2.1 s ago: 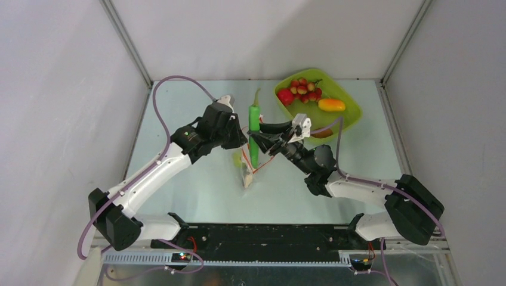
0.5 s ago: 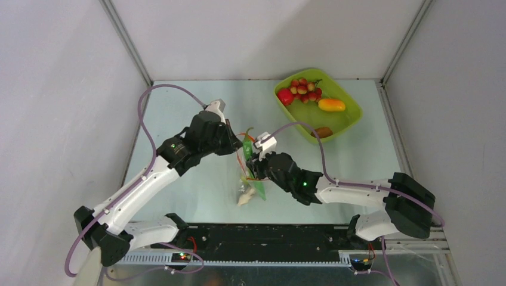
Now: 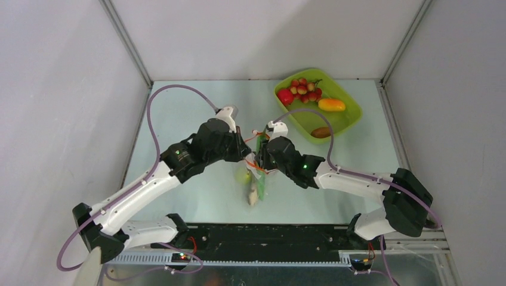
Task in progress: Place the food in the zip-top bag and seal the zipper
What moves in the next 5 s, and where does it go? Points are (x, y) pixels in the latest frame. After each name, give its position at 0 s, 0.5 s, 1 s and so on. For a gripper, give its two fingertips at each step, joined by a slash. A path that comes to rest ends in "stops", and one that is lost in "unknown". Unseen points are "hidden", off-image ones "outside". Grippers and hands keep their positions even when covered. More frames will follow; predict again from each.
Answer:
clear zip-top bag: (255, 168) (254, 177) (258, 172) (260, 164) (259, 164) (262, 155) (263, 151) (261, 157) (257, 157) (249, 156) (247, 153)
green chili pepper: (262, 167) (259, 179) (260, 171) (261, 162) (259, 161) (264, 154) (265, 153) (260, 161) (256, 160) (247, 160) (247, 158)
light green lime: (244, 176) (246, 188) (248, 180) (247, 170) (247, 169) hidden hidden hidden hidden hidden hidden
white garlic bulb: (253, 197) (257, 209) (254, 202) (250, 194) (247, 191) hidden hidden (262, 185) (259, 182) (247, 180) (251, 181)
red-orange vegetable: (260, 168) (261, 179) (261, 170) (257, 160) (255, 155) (266, 142) (269, 139) (258, 156) (261, 156) (249, 156) (246, 152)
left gripper: (251, 150)/(248, 153) (249, 153)/(246, 156) (249, 150)/(247, 154) (251, 147)/(247, 151) (250, 148)/(247, 152) (252, 148)/(247, 155) (256, 145)/(248, 156) (257, 139)/(249, 151) (251, 143)/(246, 151) (242, 145)/(240, 148) (241, 140)/(239, 143)
right gripper: (264, 156)/(257, 160) (259, 164)/(253, 167) (264, 154)/(266, 164) (272, 144)/(282, 159) (272, 147)/(280, 160) (270, 144)/(282, 158) (269, 142)/(284, 158) (269, 144)/(284, 159) (269, 141)/(284, 156) (287, 124)/(298, 138) (317, 99)/(325, 113)

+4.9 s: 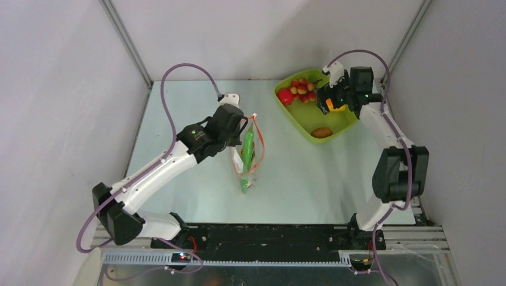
yellow-orange mango: (332, 104) (332, 104) (332, 104) (331, 104) (327, 101) (323, 97) (309, 92) (275, 106) (249, 121) (244, 141) (245, 165)
white garlic bulb: (251, 181) (250, 180) (250, 182) (249, 182) (245, 180) (240, 179) (237, 180) (239, 181) (240, 182) hidden hidden
red-orange vegetable: (246, 152) (244, 149) (246, 149) (246, 149) (241, 148) stops
right gripper: (318, 98)/(325, 113) (315, 104)/(330, 117) (317, 107)/(334, 119) (315, 106)/(332, 117) (314, 104)/(330, 115) (313, 100)/(328, 111) (303, 98)/(315, 111) (269, 115)/(285, 129) (243, 132)/(260, 147) (239, 145)/(254, 161) (241, 154)/(255, 170)

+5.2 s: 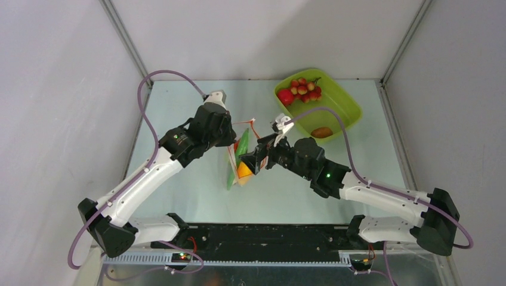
red tomato: (285, 96) (285, 96) (285, 96) (285, 96) (285, 96) (287, 98) (290, 101) (298, 98) (308, 95) (278, 116) (255, 139)
right gripper: (241, 157)/(255, 173) (269, 127)/(281, 143) (290, 98)/(291, 112) (294, 84)/(293, 97) (287, 83)/(291, 97) (283, 90)/(292, 102) (284, 97)/(296, 107) (292, 94)/(302, 105) (300, 92)/(308, 103) (267, 119)/(281, 134) (246, 142)/(257, 156)

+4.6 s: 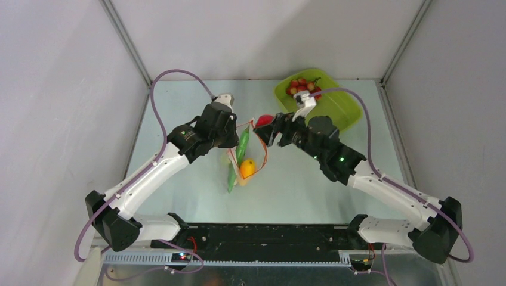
clear zip-top bag: (245, 155) (247, 158) (249, 156) (251, 156) (253, 155) (258, 153) (260, 151) (241, 157) (241, 152) stops
green chili pepper: (239, 159) (240, 163) (242, 161) (244, 161) (248, 159) (259, 154) (264, 152) (233, 158) (234, 155) stops
yellow-orange mango: (247, 171) (247, 175) (250, 175) (252, 174) (255, 172) (266, 167) (271, 164) (237, 172) (240, 169) stops
red tomato: (266, 124) (251, 146) (244, 157) (246, 159) (246, 158) (250, 159) (252, 157) (228, 162) (229, 160) stops
red-orange vegetable: hidden (240, 152) (243, 146) (244, 147) (247, 145) (254, 145) (259, 145) (232, 151) (232, 147) stops
left gripper: (239, 142)/(236, 145) (240, 141)/(237, 145) (240, 140)/(237, 144) (241, 140)/(238, 144) (241, 139)/(238, 143) (239, 139)/(237, 142) (238, 137)/(236, 141) (237, 140)/(235, 144) (234, 135)/(232, 139) stops
right gripper: (255, 129)/(270, 145) (242, 148)/(252, 161) (240, 151)/(251, 163) (244, 150)/(254, 163) (264, 139)/(271, 154) (277, 137)/(282, 154) (282, 134)/(288, 152) (257, 142)/(266, 155) (289, 121)/(301, 130) (305, 101)/(316, 106) (302, 88)/(313, 95)

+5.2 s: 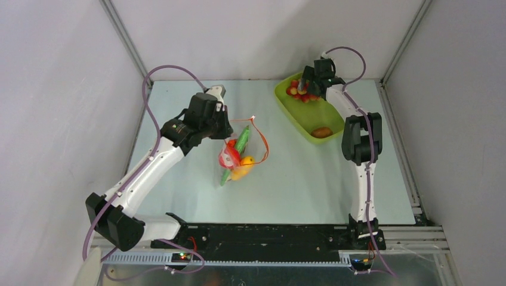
bunch of red lychees: (304, 90) (304, 91) (303, 91) (305, 95) (311, 103) (316, 115) (323, 117) (321, 104) (293, 119) (266, 136) (249, 147)
right gripper: (301, 85)/(312, 93) (303, 82)/(312, 90) (305, 85)/(312, 92) (309, 89)/(314, 95) (314, 96)/(318, 101) (318, 104)/(322, 109) (325, 105)/(330, 110) (321, 93)/(328, 102) (291, 108)/(301, 118) (265, 127)/(276, 135) (247, 139)/(258, 148)

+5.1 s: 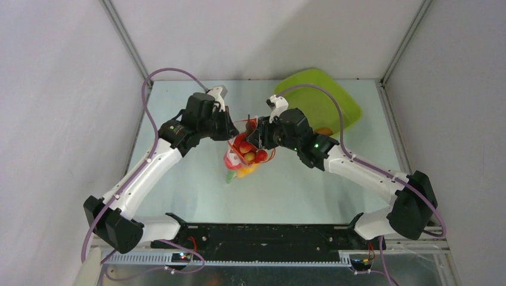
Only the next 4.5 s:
bunch of red lychees: (250, 147) (246, 151) (246, 150) (247, 148) (248, 144) (249, 139) (254, 146) (259, 155) (257, 157) (255, 158)
left gripper: (239, 133)/(236, 136) (238, 134)/(235, 137) (238, 132)/(234, 136) (237, 129)/(234, 133) (236, 124)/(233, 128) (236, 119)/(233, 123) (241, 126)/(239, 129) (246, 134)/(242, 138) (243, 136)/(240, 140) (240, 137)/(236, 141)
right gripper: (247, 139)/(258, 148) (243, 145)/(250, 155) (248, 147)/(260, 157) (257, 144)/(273, 154) (285, 125)/(300, 130) (311, 108)/(326, 108) (311, 116)/(328, 114) (311, 123)/(333, 121) (311, 129)/(332, 125) (310, 133)/(332, 128)

